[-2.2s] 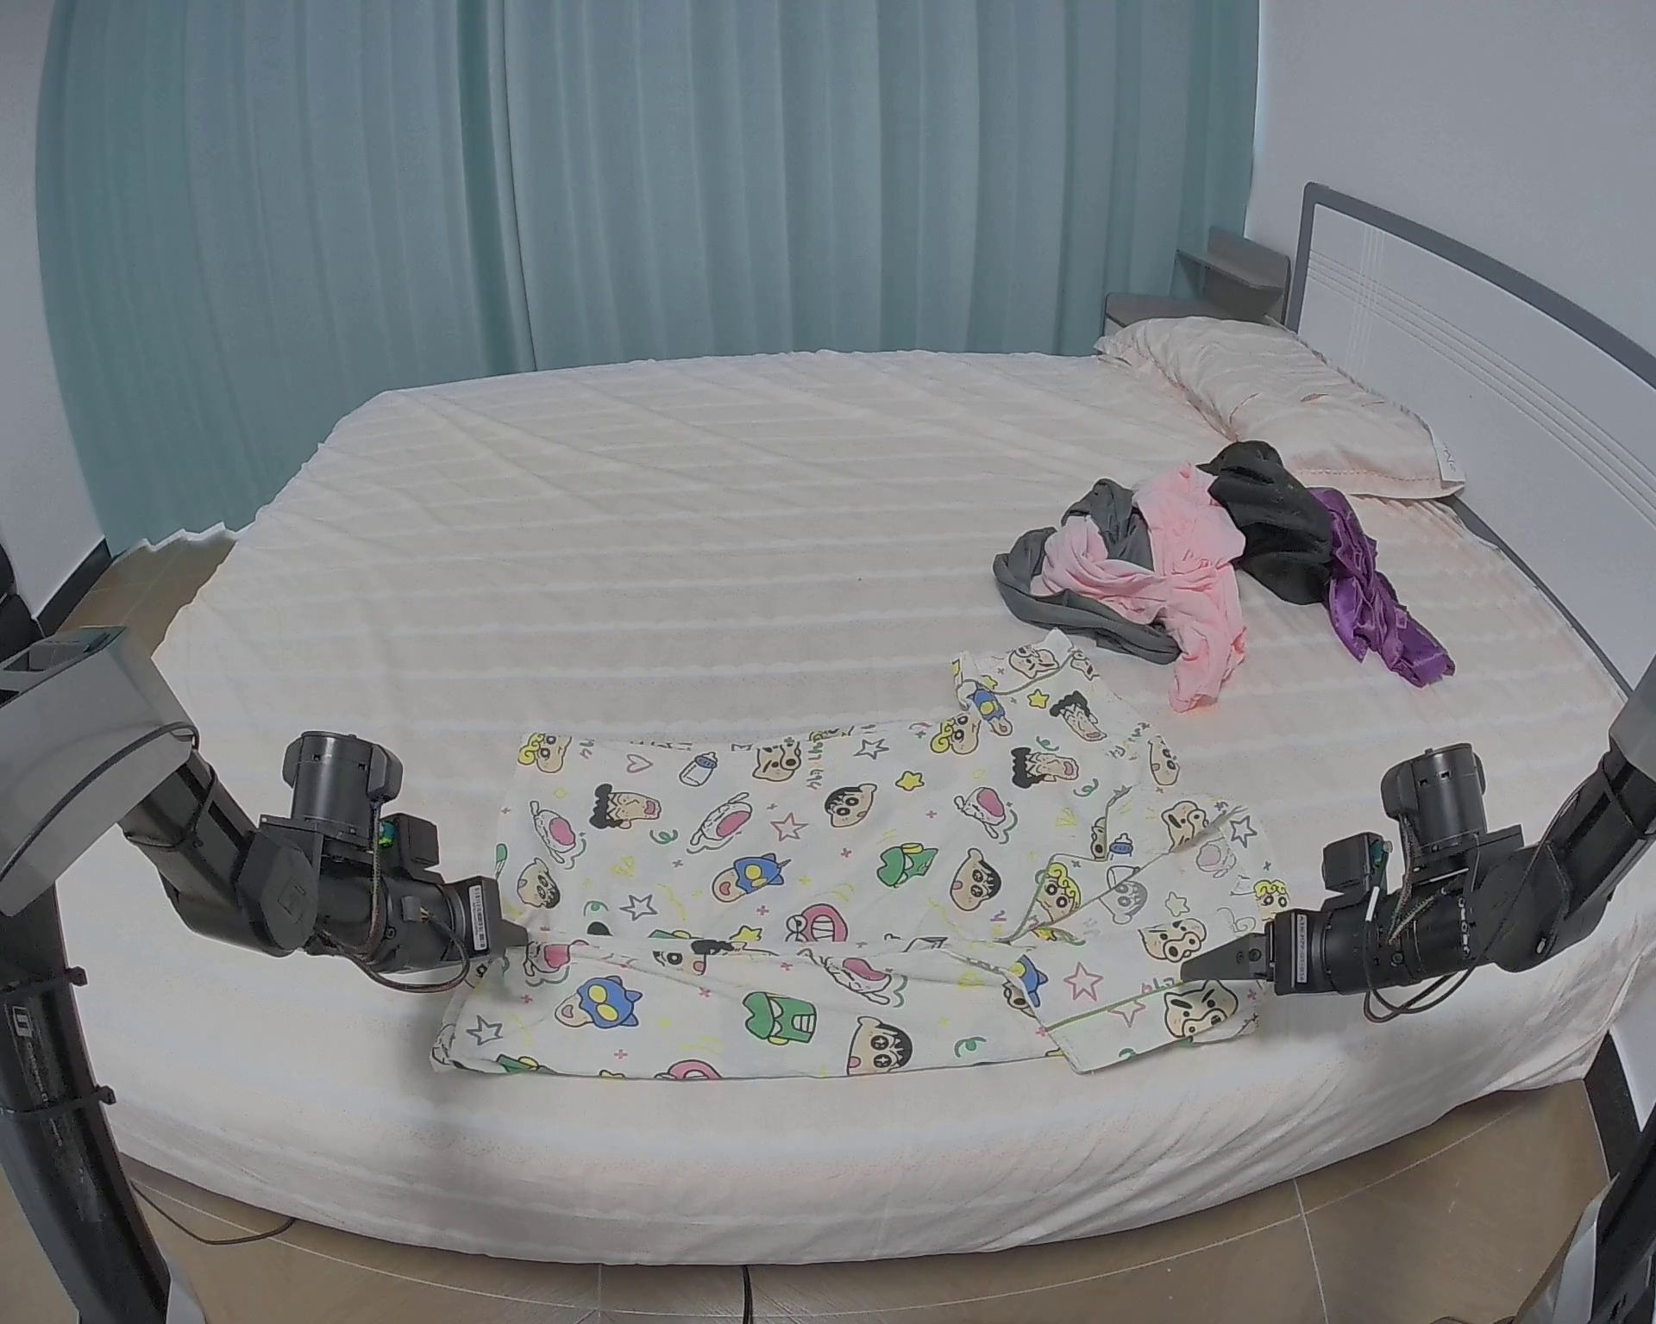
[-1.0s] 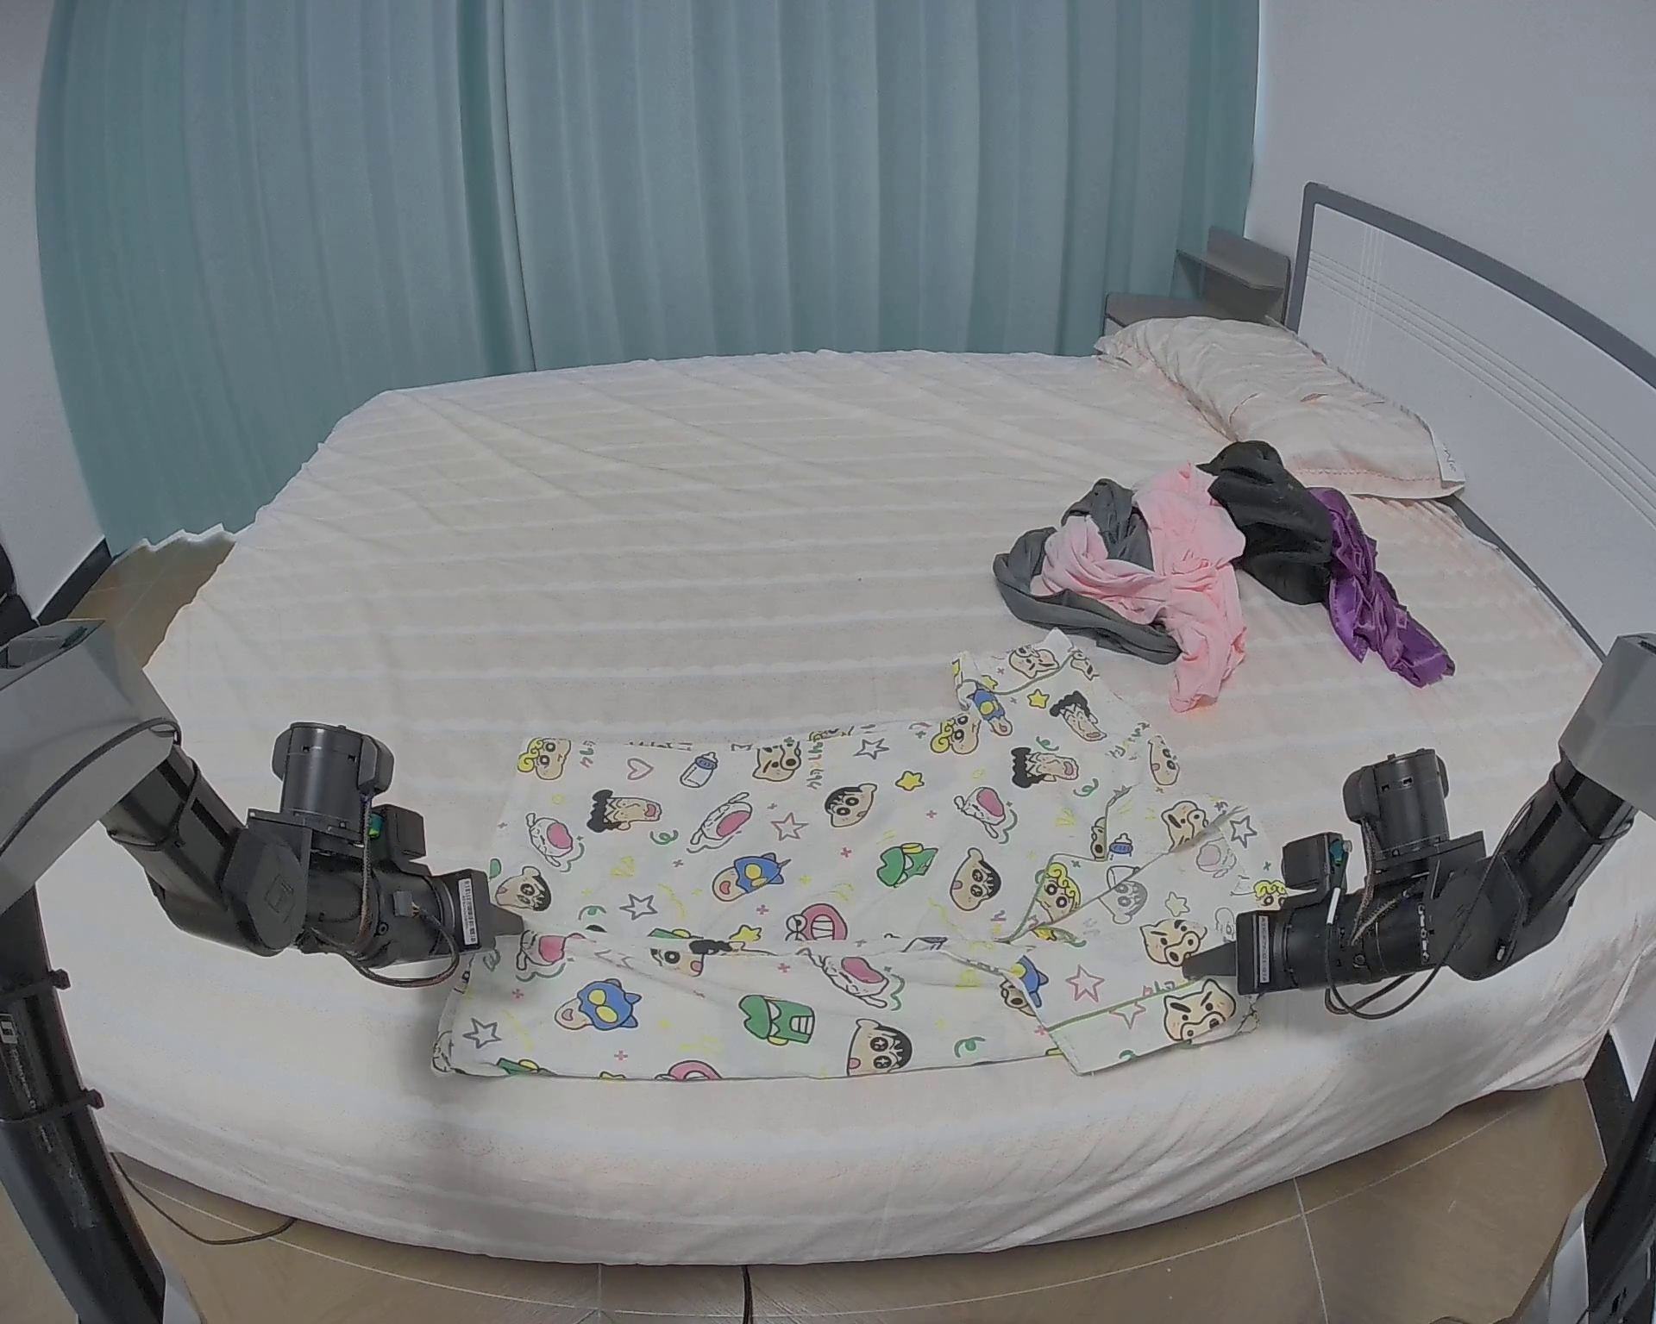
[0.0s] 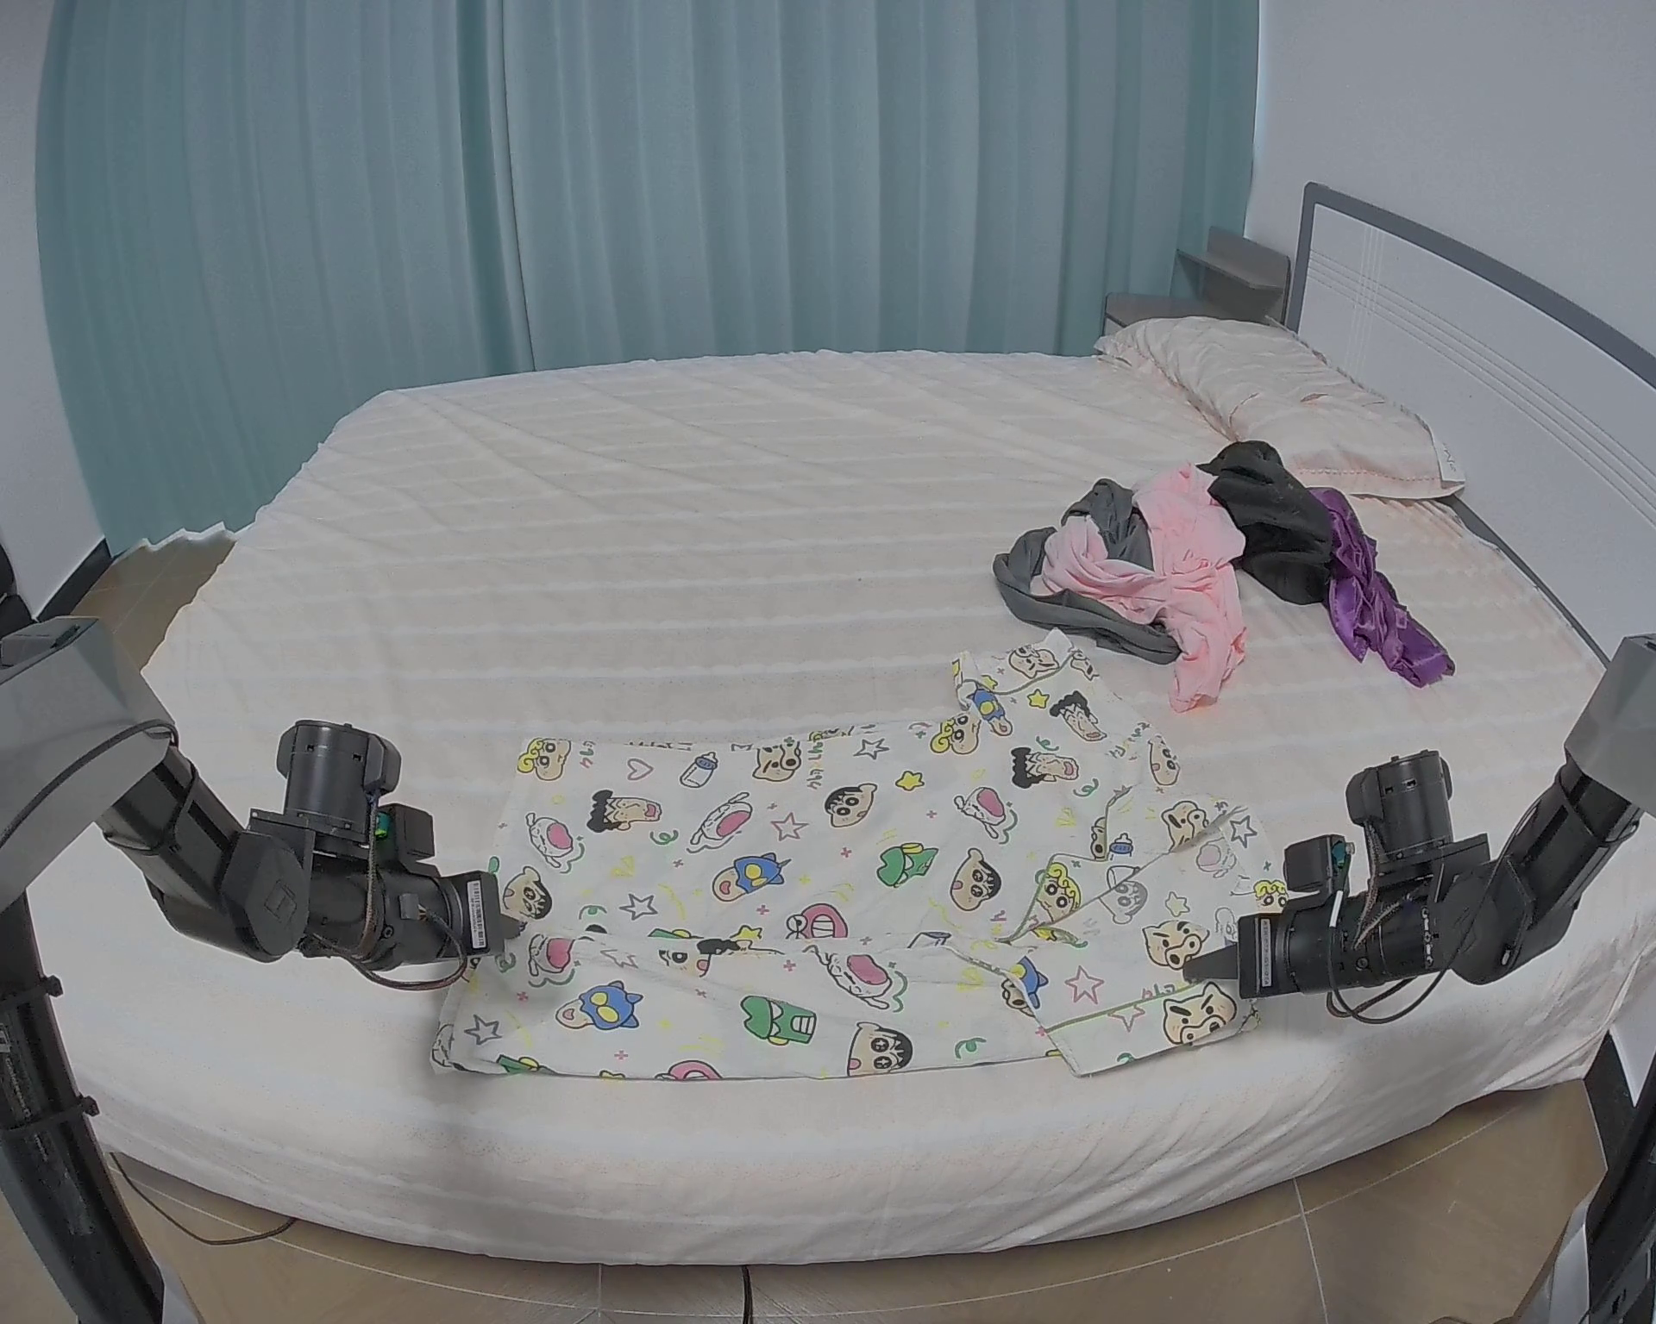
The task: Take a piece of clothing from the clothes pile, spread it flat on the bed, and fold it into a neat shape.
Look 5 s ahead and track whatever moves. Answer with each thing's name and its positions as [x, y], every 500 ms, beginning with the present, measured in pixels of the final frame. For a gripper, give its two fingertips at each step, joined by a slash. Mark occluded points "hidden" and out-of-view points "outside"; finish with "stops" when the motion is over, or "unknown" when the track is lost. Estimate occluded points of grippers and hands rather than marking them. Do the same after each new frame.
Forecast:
robot's left gripper: [510, 931]/[516, 930] [494, 936]/[500, 936] [462, 952]/[468, 951] [433, 1025]/[439, 1025] [446, 980]/[452, 980] [495, 925]/[501, 924] [522, 915]/[528, 913] [529, 907]/[535, 904] [464, 912]/[562, 863] [443, 910]/[529, 824] [452, 942]/[537, 849]
robot's right gripper: [1187, 967]/[1193, 967] [1198, 961]/[1204, 960] [1225, 958]/[1231, 957] [1252, 969]/[1258, 968] [1260, 951]/[1266, 950] [1236, 920]/[1242, 920] [1218, 893]/[1224, 894] [1197, 893]/[1203, 895] [1194, 825]/[1273, 872] [1197, 842]/[1265, 931] [1194, 862]/[1261, 954]

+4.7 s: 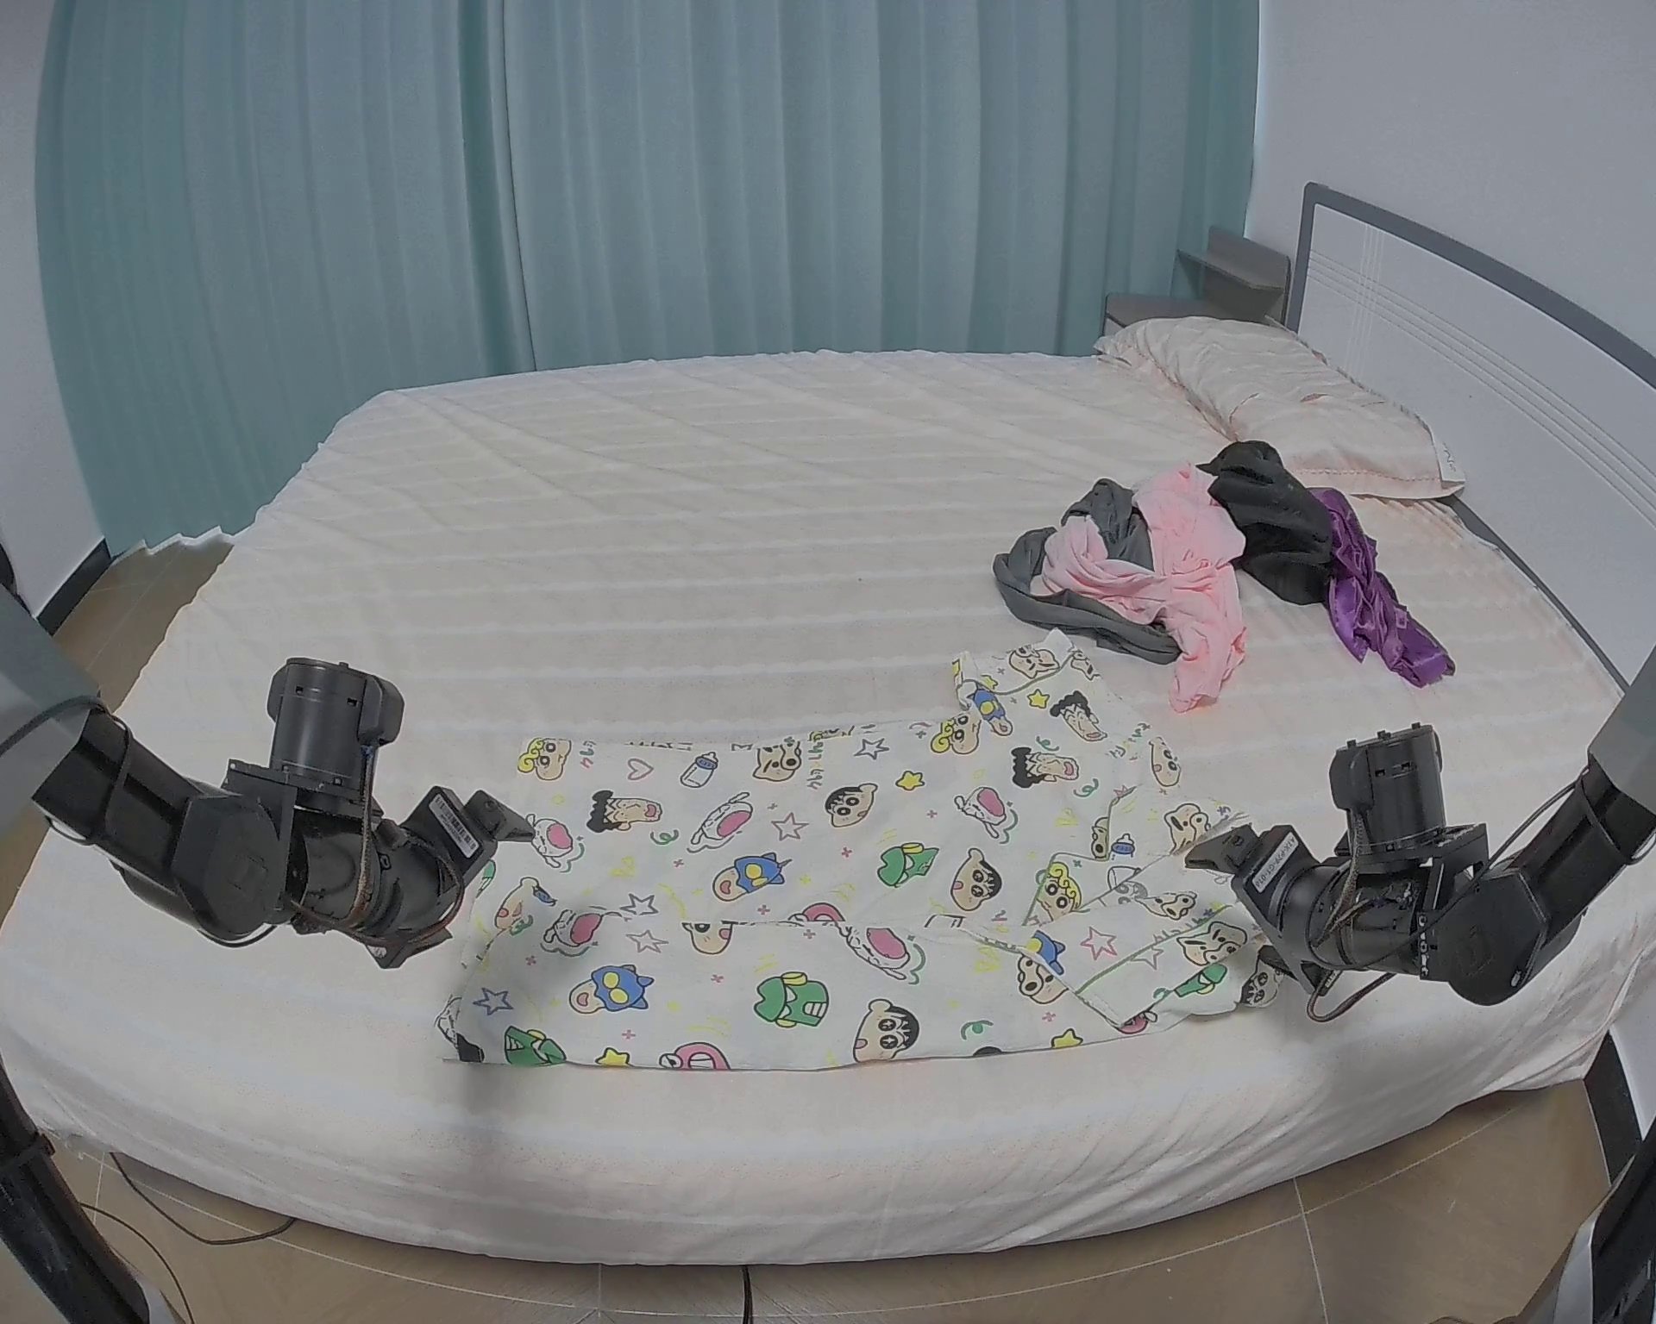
white cartoon-print pajama top: [877, 884] [877, 884] [877, 884] [877, 884] [877, 886] [877, 887] [879, 918] [884, 998] [885, 1028] [883, 1048] [882, 1056]
robot's left gripper: [446, 931]/[528, 837] [456, 936]/[540, 843] [457, 939]/[541, 846] [459, 944]/[543, 851] [461, 947]/[545, 855] [478, 954]/[566, 864] [482, 951]/[567, 856] [482, 953]/[567, 858] [481, 952]/[566, 857] [485, 951]/[568, 856] [451, 930]/[544, 851]
robot's right gripper: [1195, 858]/[1263, 949] [1187, 861]/[1249, 957] [1212, 925]/[1215, 930] [1227, 923]/[1231, 929] [1221, 955]/[1235, 973] [1188, 925]/[1274, 1006] [1193, 859]/[1274, 944] [1196, 862]/[1278, 946] [1188, 873]/[1272, 956] stops

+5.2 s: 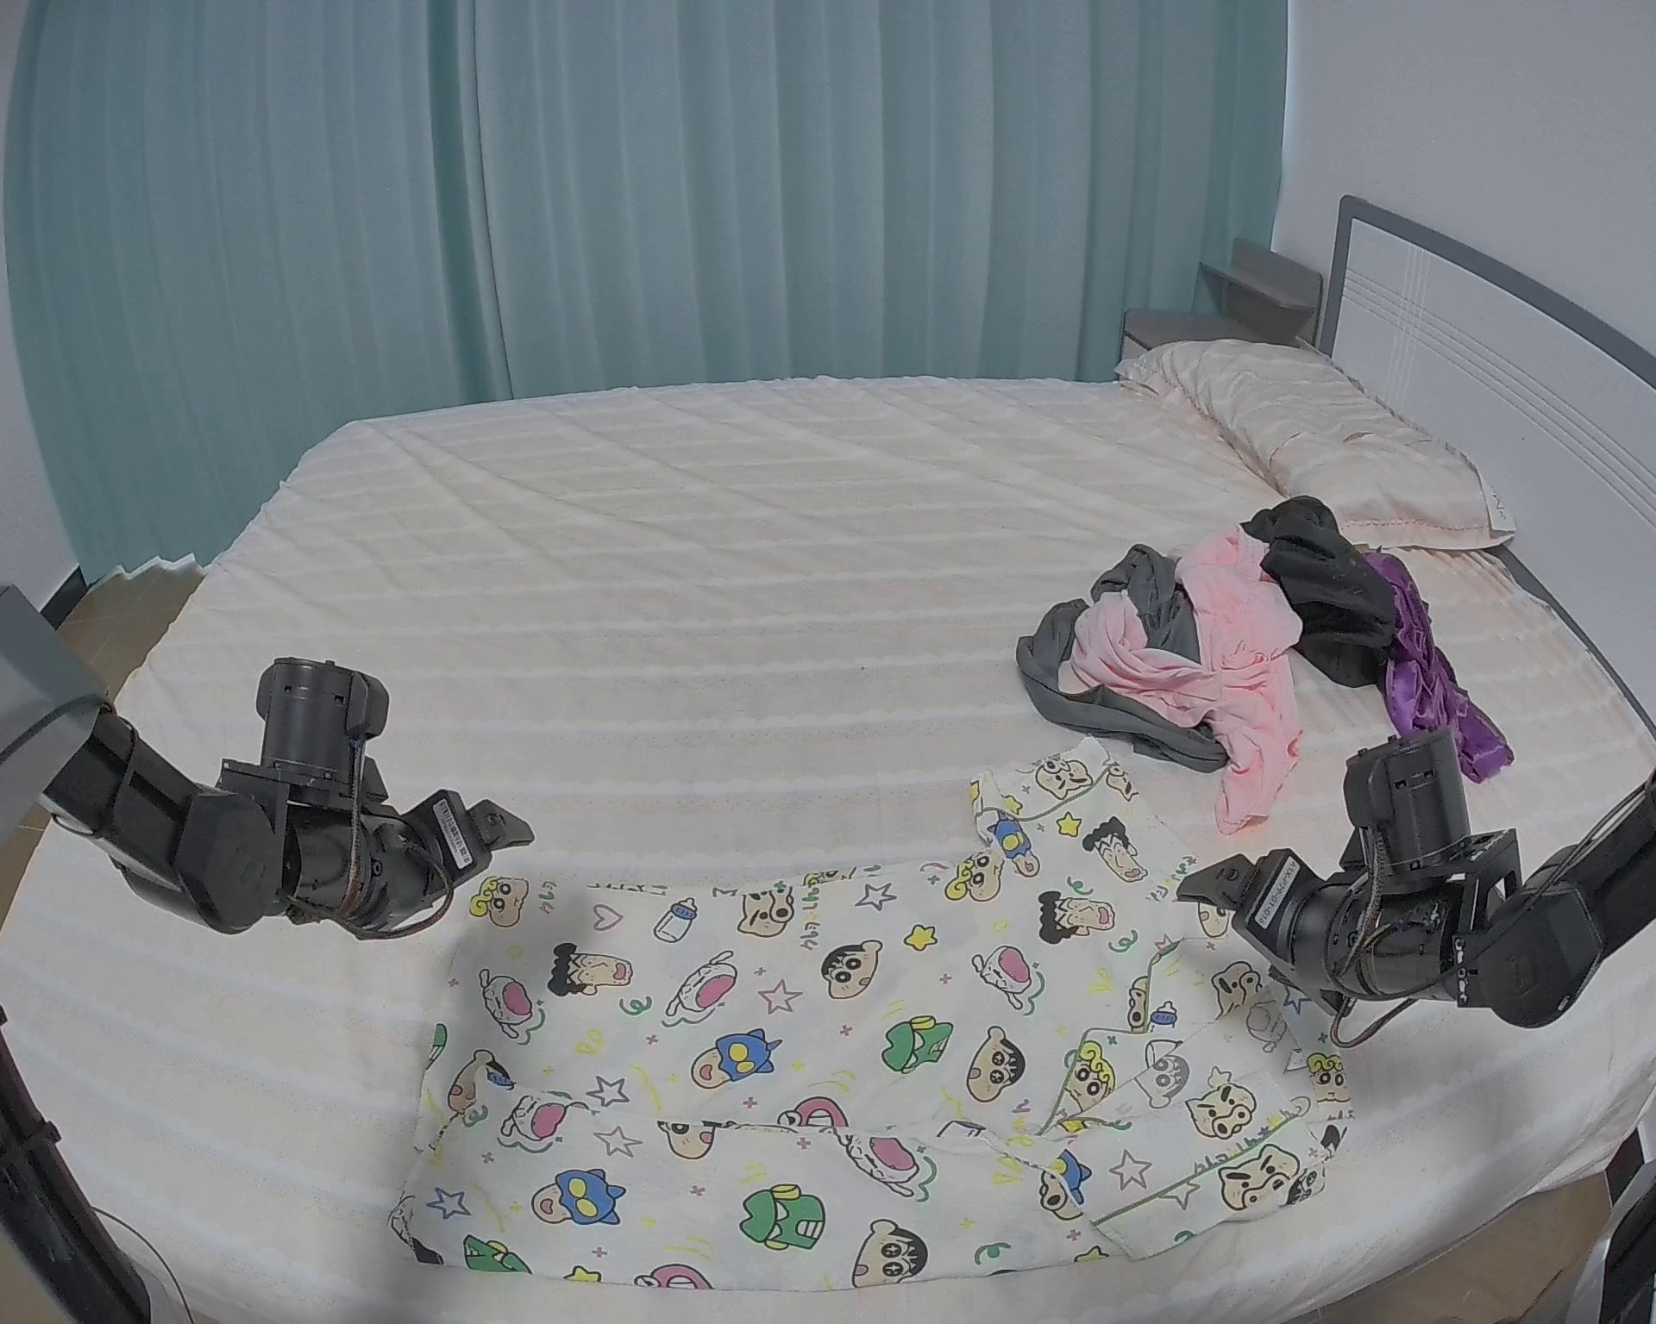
robot's left gripper: [428, 899]/[526, 838] [456, 869]/[551, 842] [473, 891]/[564, 866] [506, 873]/[512, 871] [501, 855]/[507, 853] [501, 853]/[507, 852] [500, 847]/[506, 845] [484, 832]/[490, 830] [481, 816]/[487, 814] [471, 828]/[478, 826] [452, 878]/[459, 876]
robot's right gripper: [1186, 889]/[1273, 967] [1176, 912]/[1266, 984] [1174, 919]/[1265, 989] [1164, 857]/[1258, 918] [1119, 771]/[1211, 813] [1077, 784]/[1165, 806] [1106, 807]/[1117, 810] [1126, 764]/[1130, 765] [1131, 766]/[1136, 767] [1153, 774]/[1157, 775] [1187, 845]/[1192, 846]

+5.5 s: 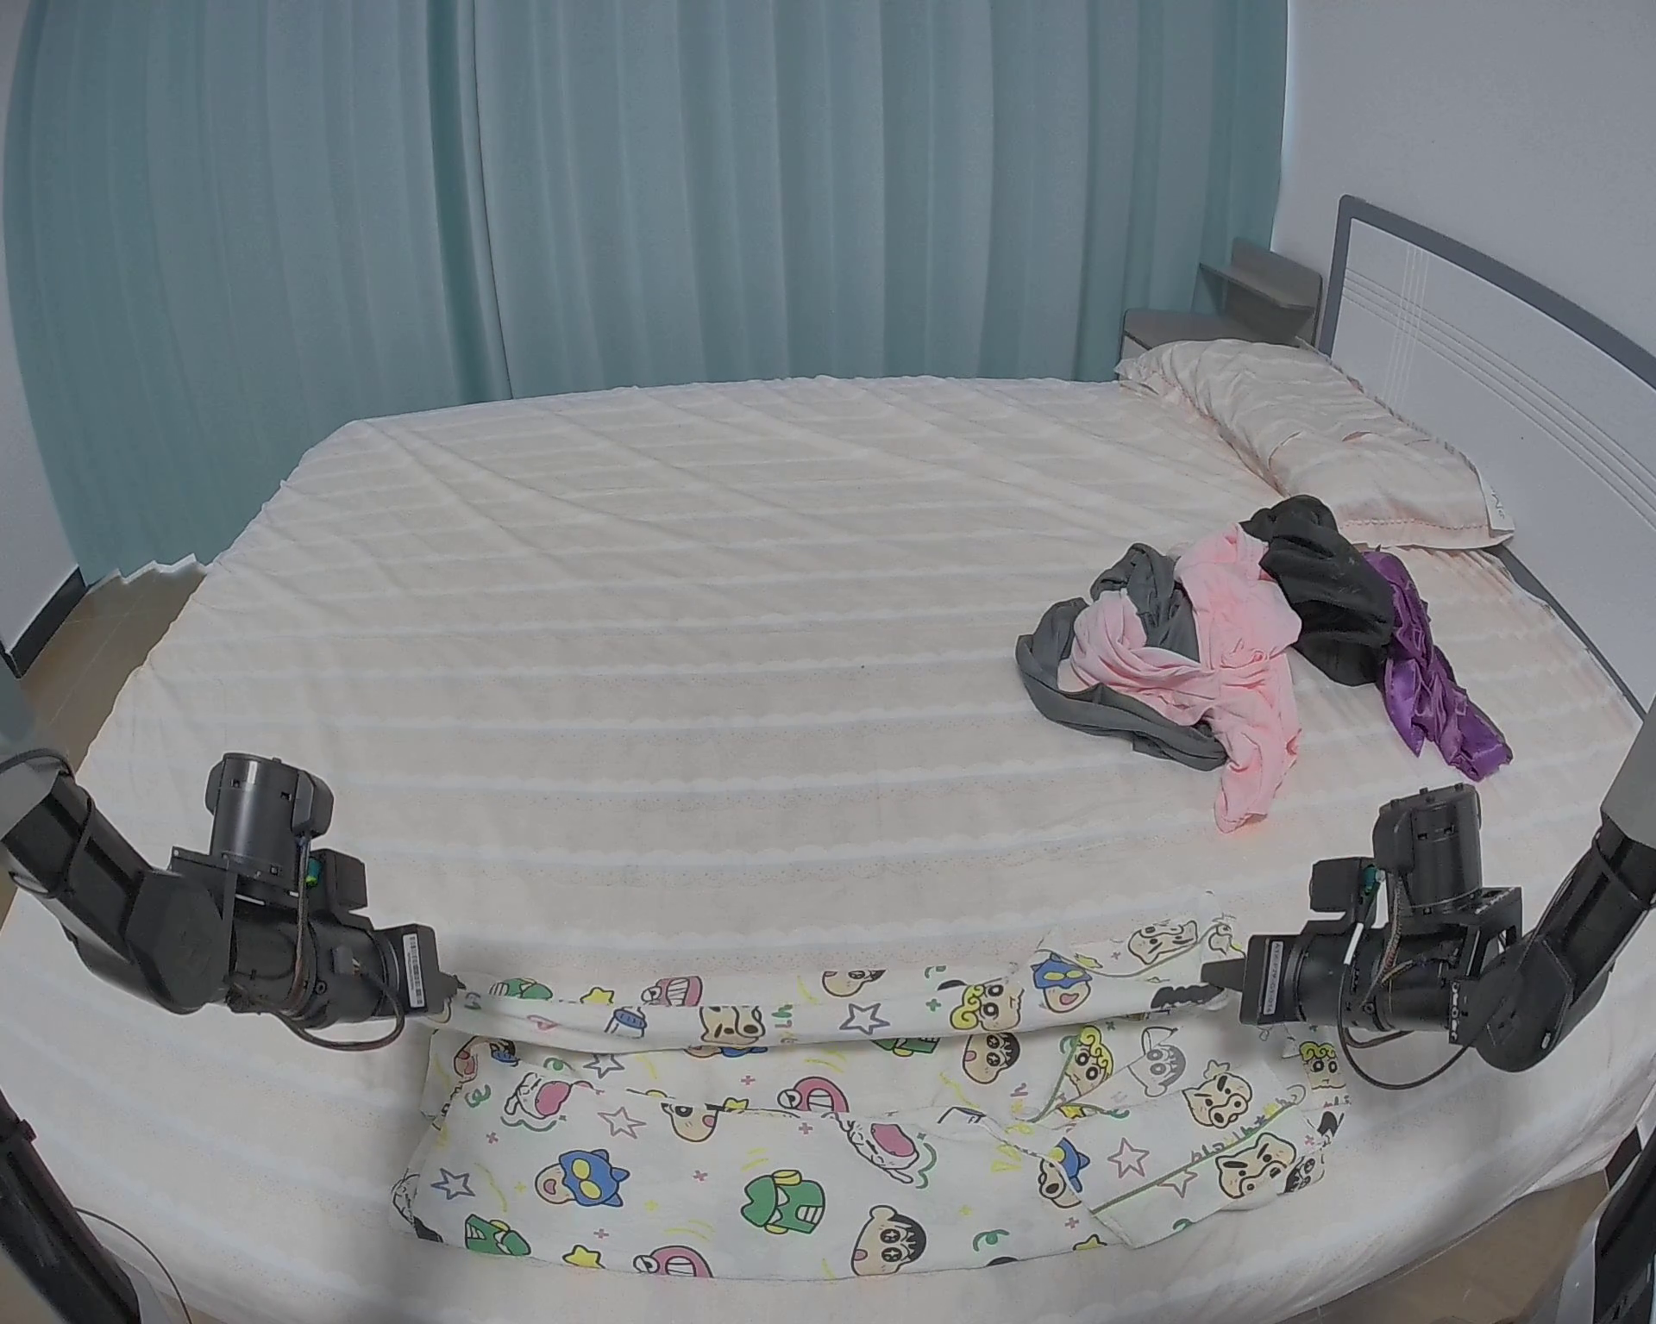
robot's left gripper: [443, 986]/[450, 985] [450, 1070]/[458, 1069] [397, 1085]/[499, 1061] [390, 1046]/[460, 954] [406, 1053]/[472, 960] [407, 1059]/[475, 966] [409, 1062]/[476, 969] [417, 1068]/[486, 977] [421, 1075]/[491, 984] stops
robot's right gripper: [1209, 967]/[1214, 967] [1219, 1044]/[1238, 1043] [1201, 1024]/[1286, 1051] [1176, 971]/[1254, 1018] [1163, 950]/[1244, 997] [1211, 960]/[1216, 963] [1203, 941]/[1220, 946] [1171, 900]/[1263, 926] [1021, 902]/[1132, 916] [976, 959]/[1091, 955] [1028, 954]/[1035, 953]

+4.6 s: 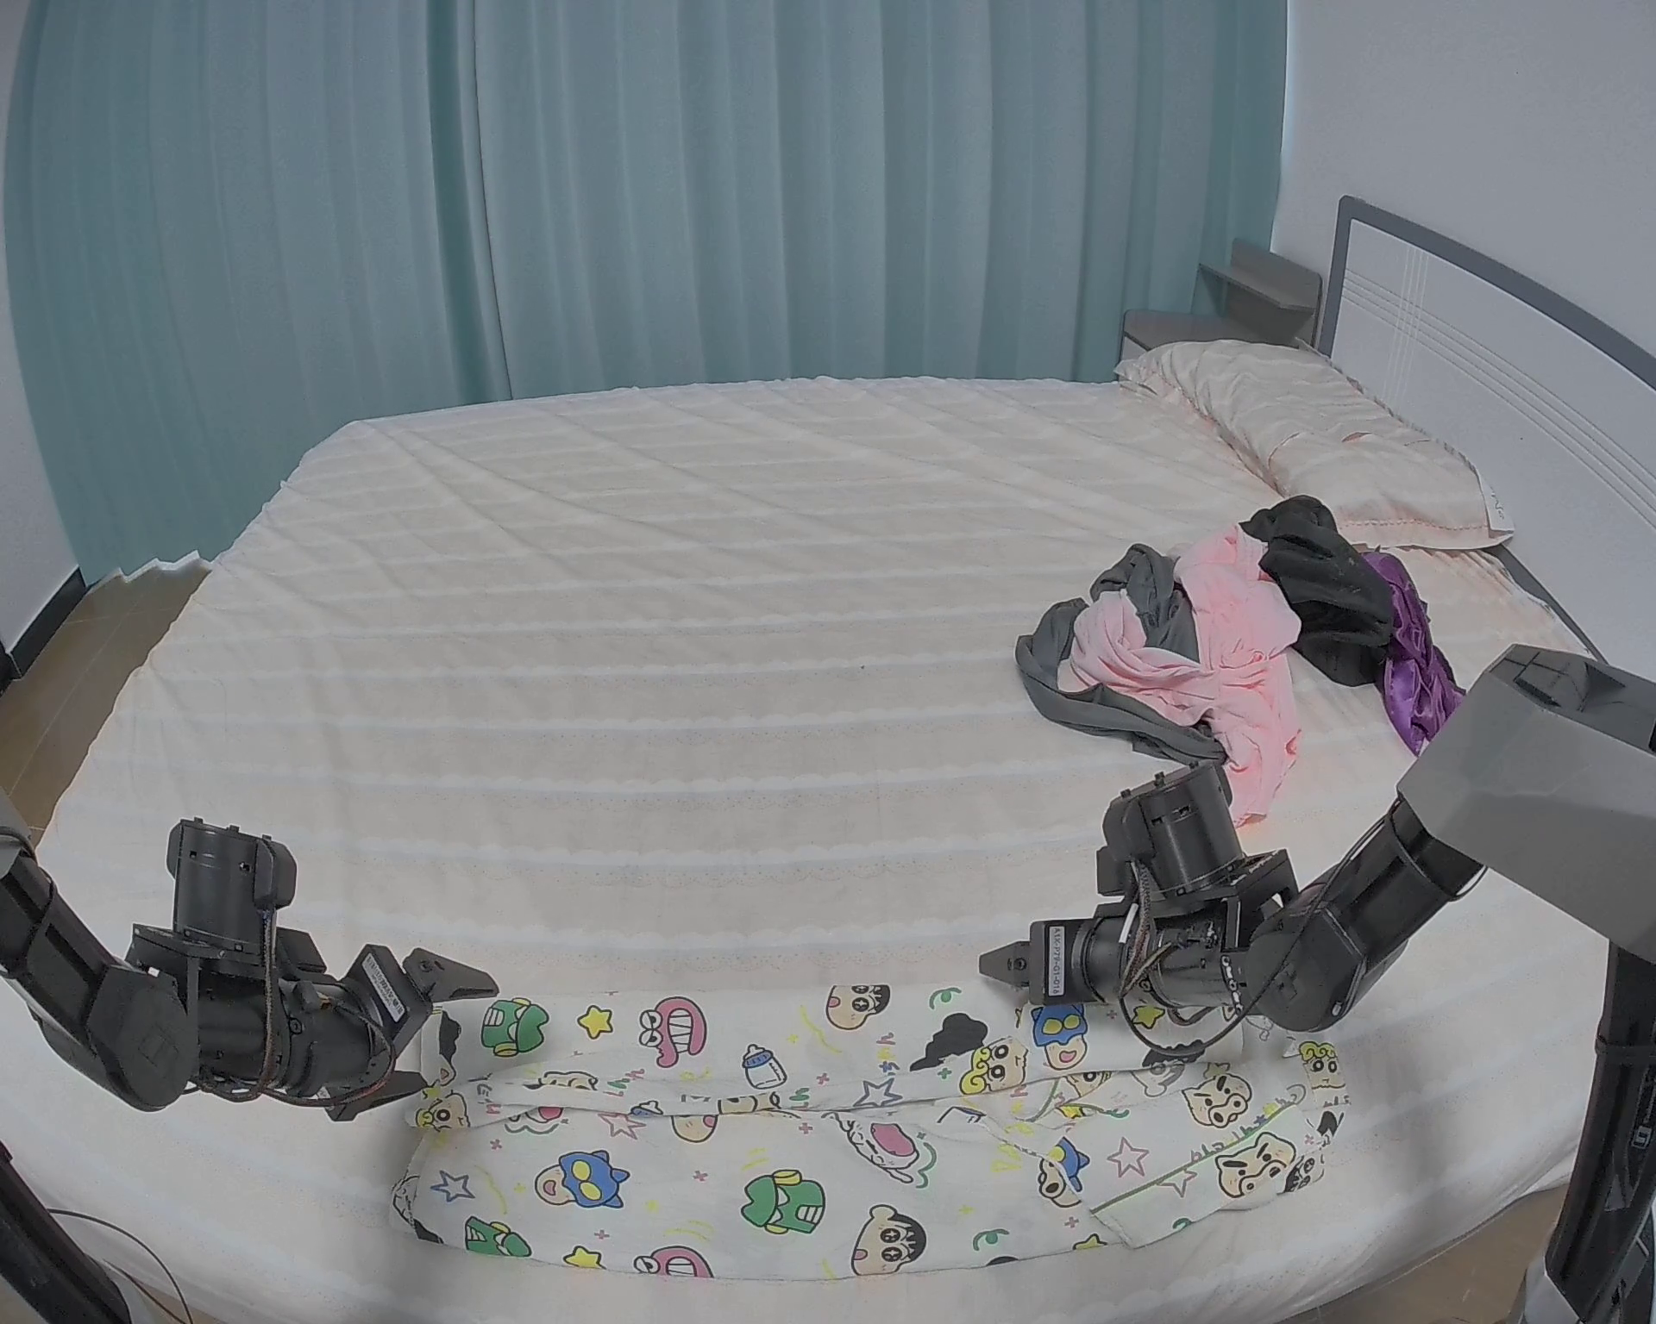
robot's left gripper: [422, 1079]/[493, 989] [423, 1080]/[493, 990] [423, 1080]/[494, 991] [423, 1083]/[493, 994] [422, 1090]/[493, 1001] [429, 1102]/[501, 1014] [433, 1109]/[506, 1022] [433, 1109]/[506, 1022] [430, 1101]/[502, 1014] [411, 1086]/[488, 1004] [407, 1109]/[491, 1037]
robot's right gripper: [988, 959]/[1084, 955] [1026, 952]/[1033, 951] [960, 953]/[1064, 946] [1070, 949]/[1177, 979] [1146, 922]/[1244, 966] [1161, 987]/[1252, 1026] [1160, 997]/[1248, 1036] [1200, 1013]/[1205, 1015] [1226, 1030]/[1230, 1032] [1194, 1020]/[1283, 1054] [1194, 1018]/[1283, 1052]

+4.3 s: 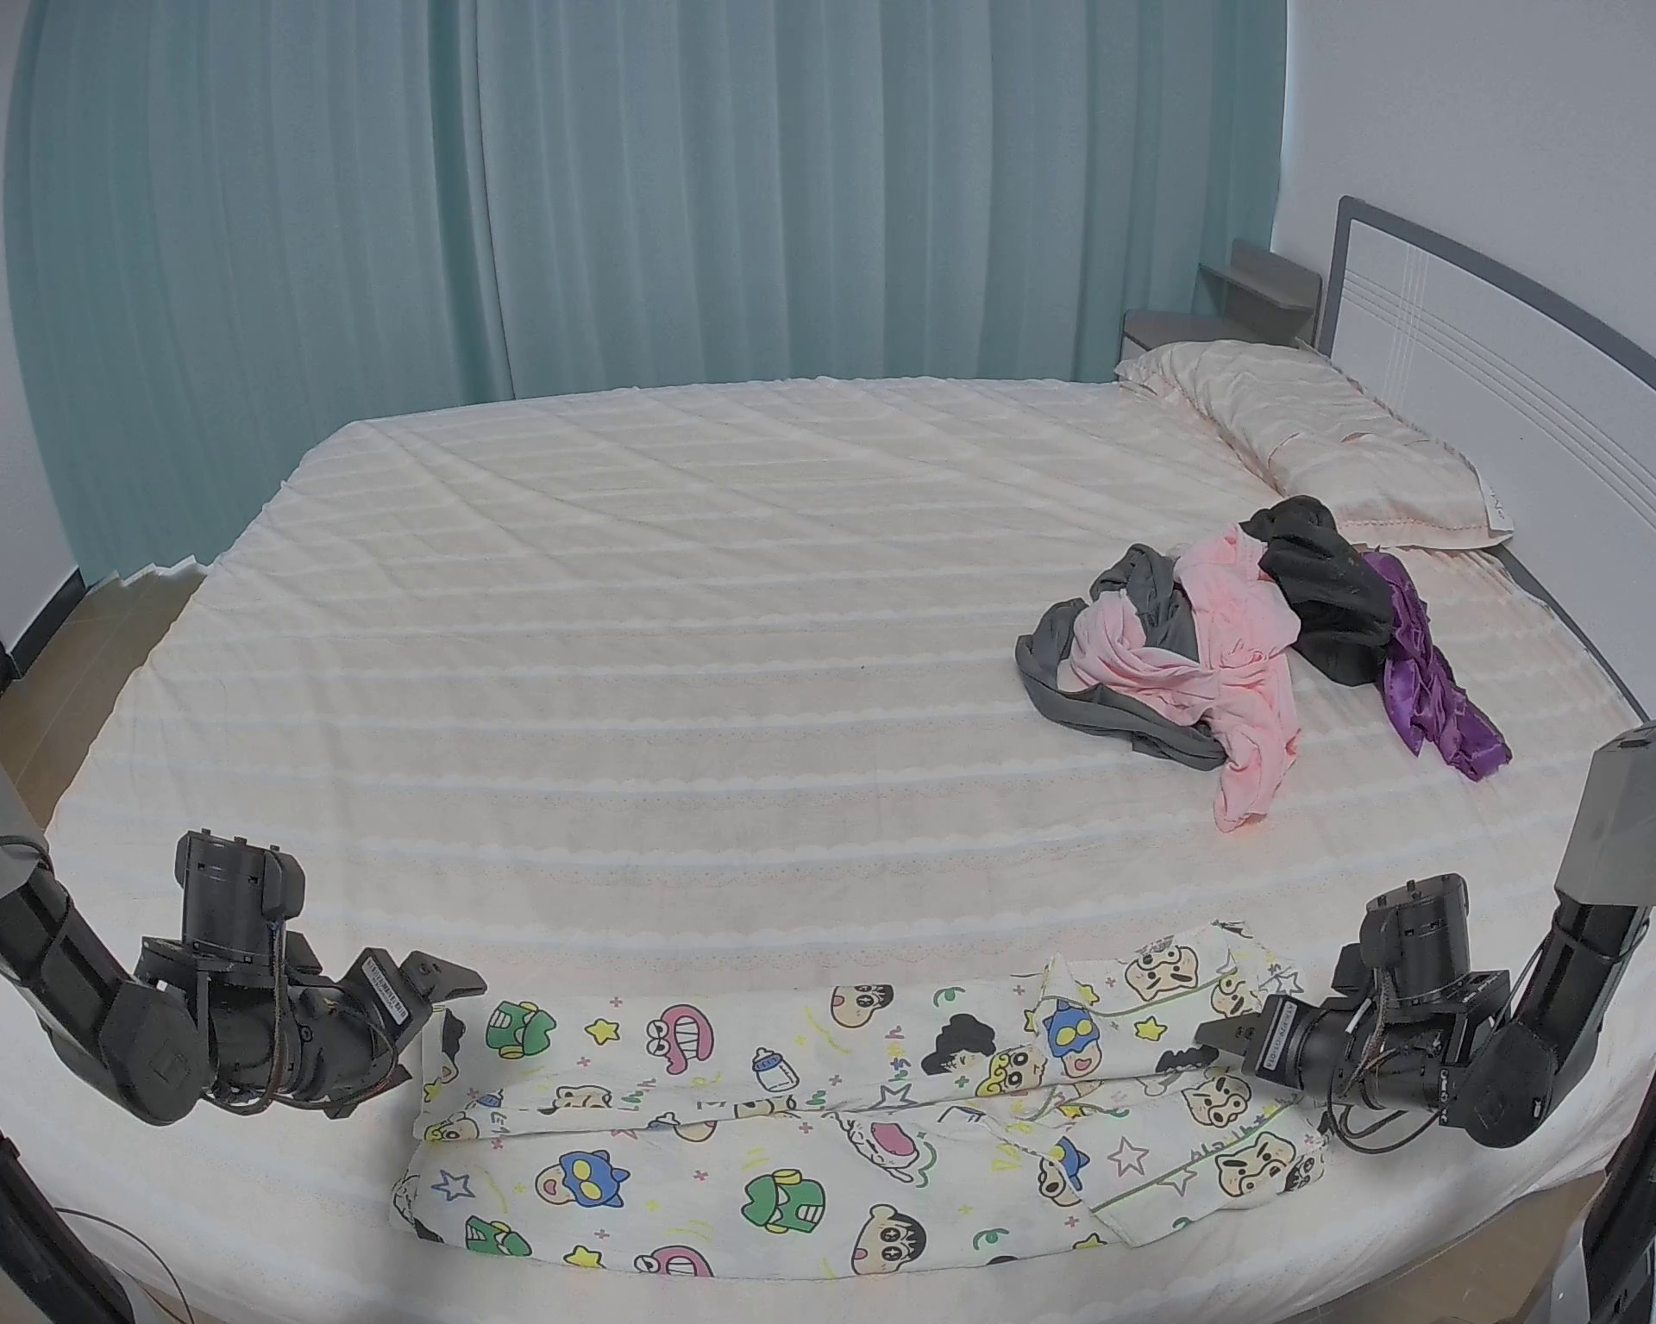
robot's left gripper: [407, 1074]/[482, 989] [414, 1112]/[496, 1038] [431, 1064]/[507, 971] [553, 1038]/[639, 945] [571, 1119]/[670, 1042] [527, 1155]/[630, 1084] [458, 1138]/[556, 1063] [392, 1144]/[487, 1083] [395, 1139]/[488, 1080] [422, 1129]/[468, 1100] [437, 1124]/[443, 1121]

